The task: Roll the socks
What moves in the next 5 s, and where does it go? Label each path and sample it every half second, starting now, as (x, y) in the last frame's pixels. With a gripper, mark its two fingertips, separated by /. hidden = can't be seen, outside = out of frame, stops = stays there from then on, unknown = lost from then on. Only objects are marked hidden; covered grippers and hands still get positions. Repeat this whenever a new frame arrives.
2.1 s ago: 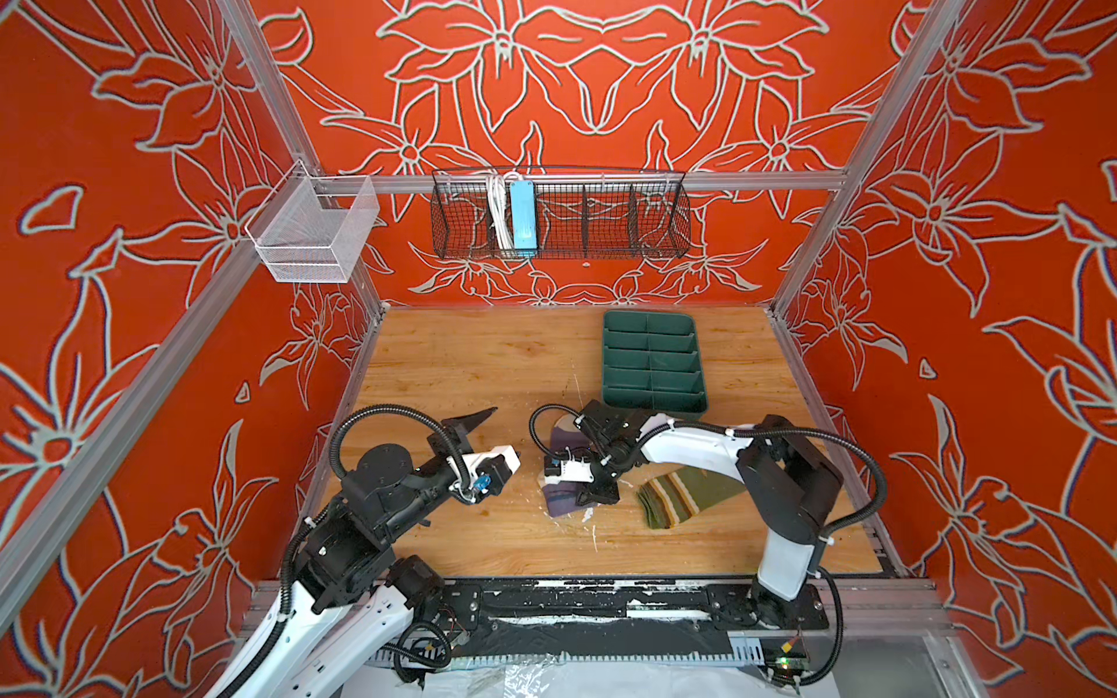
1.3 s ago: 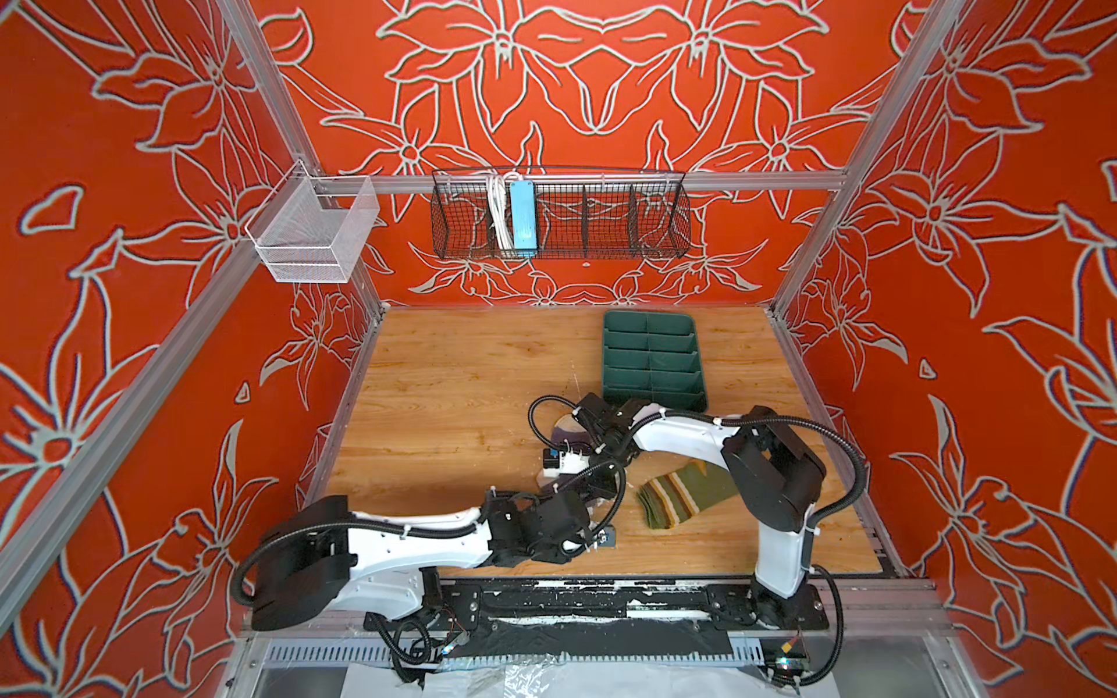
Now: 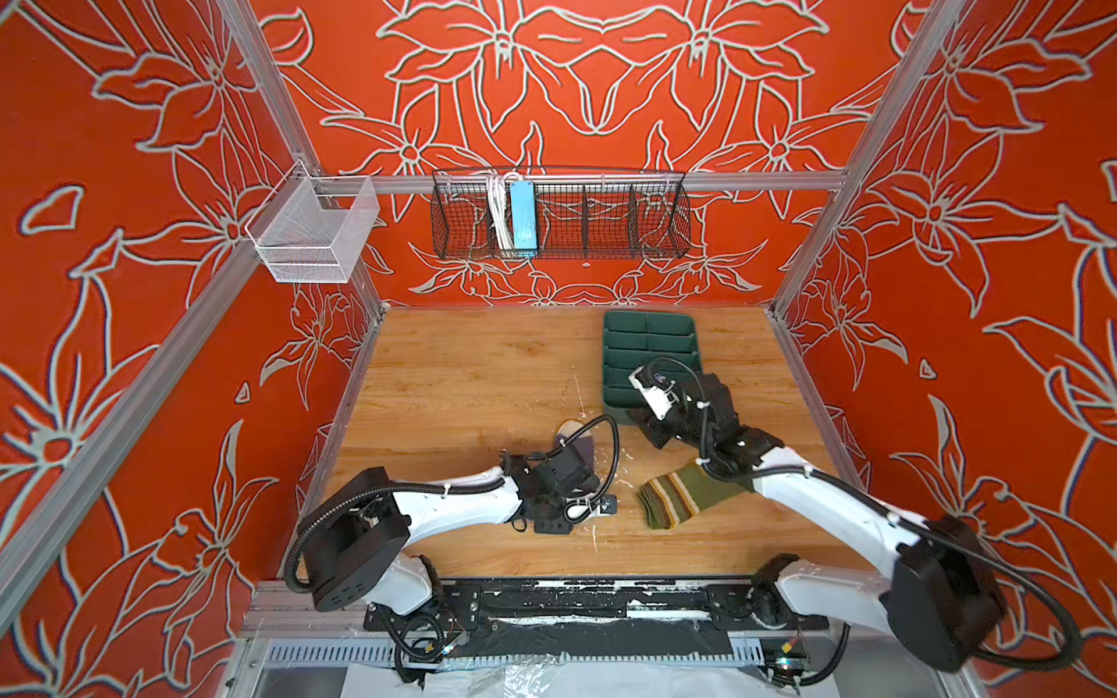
left gripper: (578, 501)/(588, 511) (565, 501)/(579, 504) (561, 499)/(577, 500) (558, 498)/(575, 497) (554, 496)/(571, 494) (550, 485)/(567, 486) (553, 470)/(564, 494) (561, 466)/(568, 506) (591, 510)/(607, 526) (581, 502)/(606, 512) (586, 513)/(611, 522)
right gripper: (635, 419)/(654, 441) (670, 424)/(684, 448) (617, 482)/(630, 486) (574, 523)/(587, 511) (562, 514)/(577, 504) (561, 506)/(576, 497) (569, 497)/(585, 497) (576, 488)/(592, 495) (575, 477)/(592, 483) (577, 477)/(594, 483) (598, 466)/(614, 475)

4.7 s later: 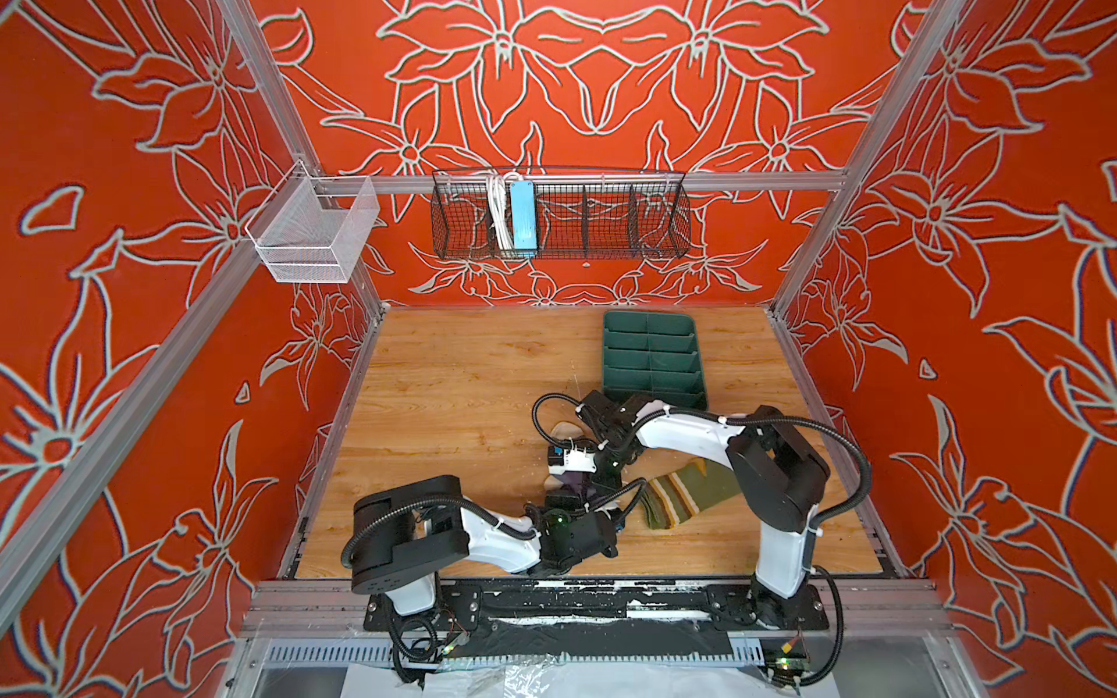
purple sock: (571, 475) (599, 482) (609, 494) (611, 495) (605, 499) (603, 497) stops
left gripper: (576, 501)/(602, 510) (593, 522)/(616, 530) (599, 525)/(617, 535) (594, 512)/(607, 518) (581, 507)/(596, 504) (580, 502)/(594, 495) (573, 492)/(589, 488) (568, 490)/(585, 485) (561, 487)/(577, 478) (531, 420)/(550, 464) (548, 443)/(557, 490)
right gripper: (578, 478)/(595, 483) (611, 457)/(627, 469) (644, 420)/(663, 444) (657, 421)/(676, 447) (650, 461)/(671, 482) (608, 522)/(624, 530) (592, 509)/(606, 517) (585, 506)/(599, 515) (586, 502)/(600, 510) (589, 499)/(605, 507) (601, 493)/(615, 495)

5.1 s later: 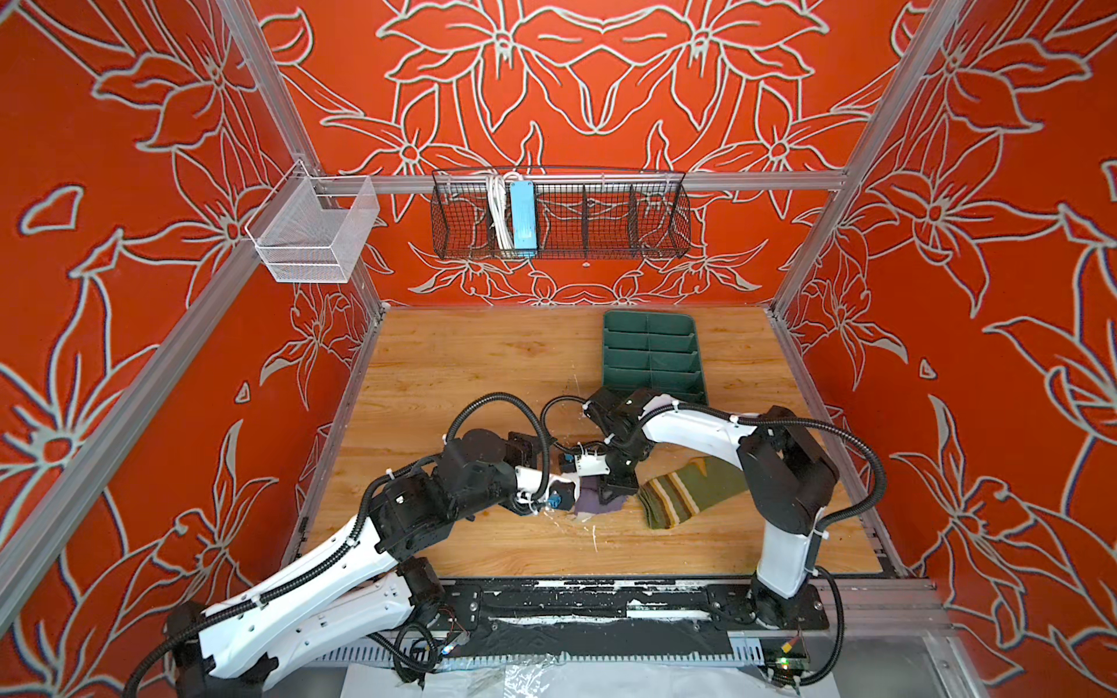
left gripper: (552, 448)/(558, 494) (598, 512)/(605, 539) (610, 519)/(621, 538) (613, 503)/(627, 517) (611, 498)/(624, 507) (602, 492)/(616, 494) (591, 484)/(606, 482) (583, 478)/(599, 473) (576, 474)/(592, 467) (536, 441)/(557, 450) (525, 424)/(544, 455)
right gripper: (602, 492)/(616, 494) (608, 484)/(623, 486) (610, 477)/(626, 479) (613, 469)/(628, 471) (653, 412)/(669, 433) (652, 435)/(667, 455) (634, 479)/(648, 493) (615, 500)/(629, 509) (599, 490)/(613, 499) (590, 485)/(605, 490) (588, 475)/(605, 475)

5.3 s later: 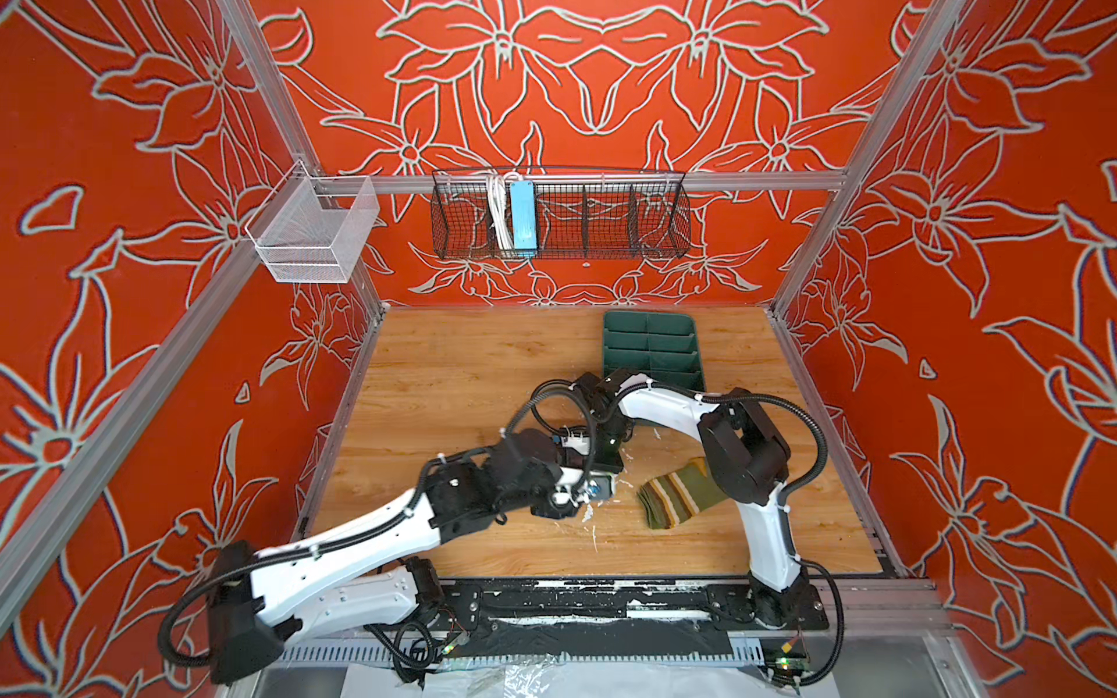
left gripper: (581, 468)/(585, 496) (602, 480)/(611, 499) (605, 480)/(614, 498) (607, 479)/(617, 497) (576, 480)/(592, 482) (569, 468)/(585, 462) (565, 465)/(580, 460) (560, 462)/(576, 457) (546, 448)/(562, 436) (459, 368)/(511, 414) (560, 478)/(565, 513)
right gripper: (593, 466)/(611, 466) (592, 468)/(609, 468) (604, 458)/(623, 462) (619, 443)/(638, 453) (663, 391)/(682, 426) (625, 508)/(640, 520) (603, 496)/(618, 507) (581, 485)/(595, 494) (581, 483)/(595, 492) (579, 480)/(597, 480) (586, 464)/(604, 464)

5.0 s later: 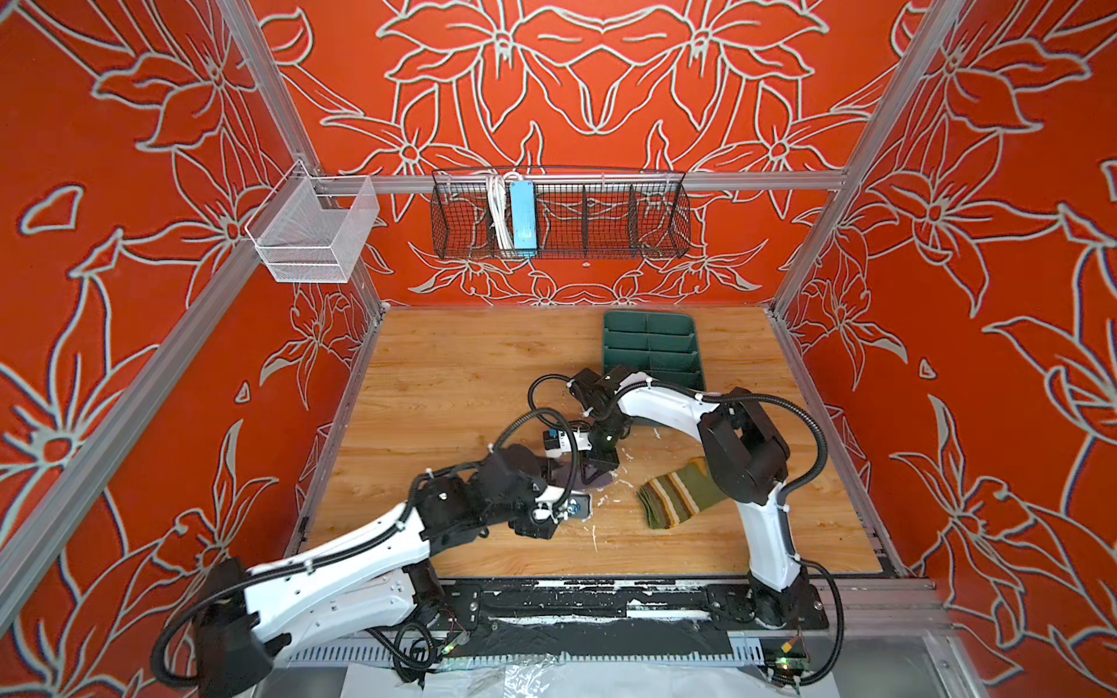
left gripper: (560, 478)/(565, 513) (588, 469)/(599, 489) (597, 469)/(609, 487) (592, 482)/(602, 496) (567, 480)/(583, 478) (564, 475)/(579, 469) (560, 471)/(578, 466) (558, 472)/(576, 466) (548, 474)/(566, 464) (510, 410)/(537, 447) (562, 446)/(571, 484)
right gripper: (586, 464)/(604, 464) (585, 462)/(602, 462) (588, 461)/(606, 462) (620, 440)/(640, 450) (656, 428)/(679, 457) (606, 508)/(620, 520) (584, 488)/(598, 497) (581, 487)/(595, 496) (581, 487)/(595, 496) (584, 484)/(599, 487) (593, 468)/(609, 470)

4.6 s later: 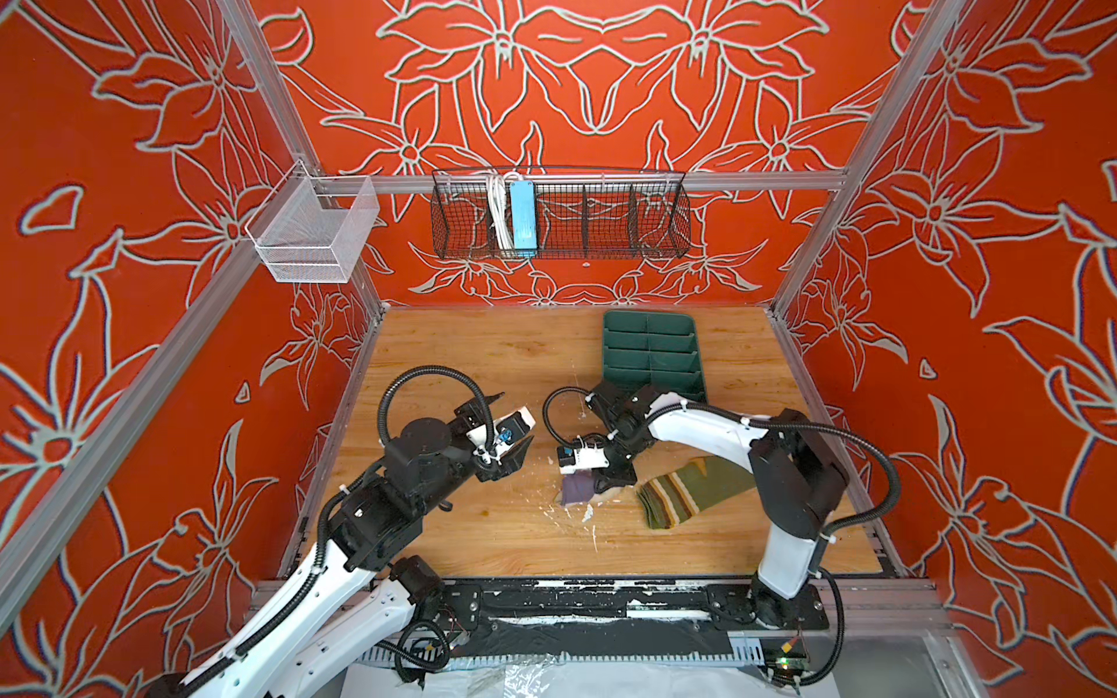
purple sock: (578, 485) (593, 464) (601, 437) (641, 394) (674, 380) (648, 387) (630, 384) (632, 383) stops
green divided tray: (653, 366) (653, 366) (653, 366) (653, 366) (653, 366) (632, 368) (614, 368) stops
left gripper: (501, 394)/(531, 443) (578, 459)/(581, 494) (574, 430)/(585, 466) (566, 416)/(586, 450) (558, 410)/(586, 443) (560, 407)/(586, 440) (558, 405)/(585, 440) (552, 403)/(579, 436) (541, 398)/(569, 423) (535, 408)/(559, 395) (545, 417)/(565, 407)
right gripper: (585, 483)/(600, 485) (595, 464)/(611, 466) (605, 436)/(621, 442) (644, 393)/(657, 402) (672, 379)/(684, 386) (646, 387)/(660, 393) (630, 386)/(644, 391) (632, 378)/(647, 385) (650, 345)/(665, 362) (689, 354)/(695, 370) (670, 365)/(677, 379)

